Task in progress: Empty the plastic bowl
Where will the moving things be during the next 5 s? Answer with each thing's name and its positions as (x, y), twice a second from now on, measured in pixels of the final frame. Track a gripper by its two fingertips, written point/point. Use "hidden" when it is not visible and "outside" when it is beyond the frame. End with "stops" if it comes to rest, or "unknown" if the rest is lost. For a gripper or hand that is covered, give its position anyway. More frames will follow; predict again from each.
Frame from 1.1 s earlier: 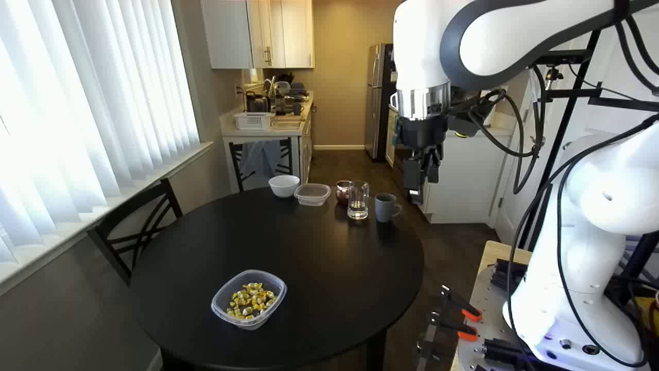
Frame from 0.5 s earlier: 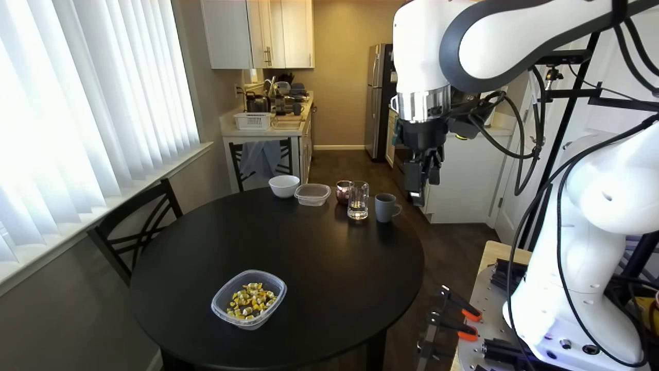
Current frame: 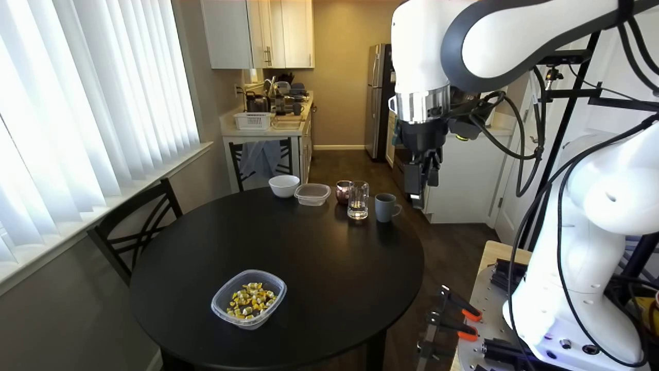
gripper: (433, 185)/(419, 206) (442, 180)/(434, 204) (452, 178)/(446, 203) (451, 176)/(446, 202) (451, 176)/(446, 202) (446, 171)/(440, 196) (374, 123)/(366, 148) (304, 148)/(294, 171) (297, 188)/(288, 209) (294, 205)/(286, 225) (280, 221)/(272, 242)

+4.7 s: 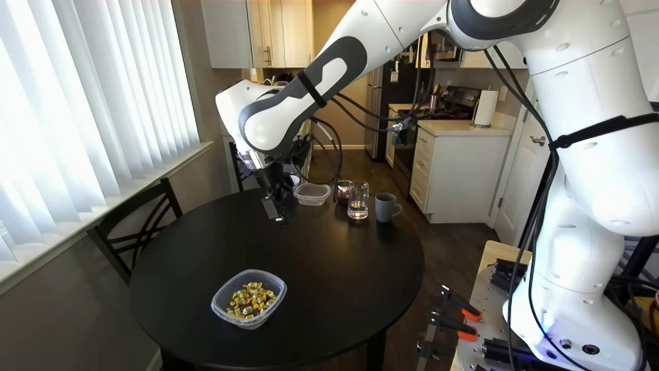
clear plastic bowl: (249, 300) (249, 300) (249, 300) (249, 300) (249, 300) (249, 298) (255, 283) (274, 258) (300, 243) (318, 229) (334, 216)
gold wrapped candies: (250, 302) (250, 302) (250, 302) (250, 302) (250, 302) (251, 300) (257, 286) (275, 262) (299, 247) (312, 241) (308, 263)
gripper: (293, 204)/(286, 224) (274, 233)/(265, 254) (270, 250)/(256, 268) (270, 264)/(256, 280) (264, 275)/(255, 285) (262, 277)/(260, 280) (266, 263)/(264, 264) (285, 233)/(284, 235) (308, 217)/(306, 219) (320, 201)/(319, 203) (329, 193)/(328, 196)

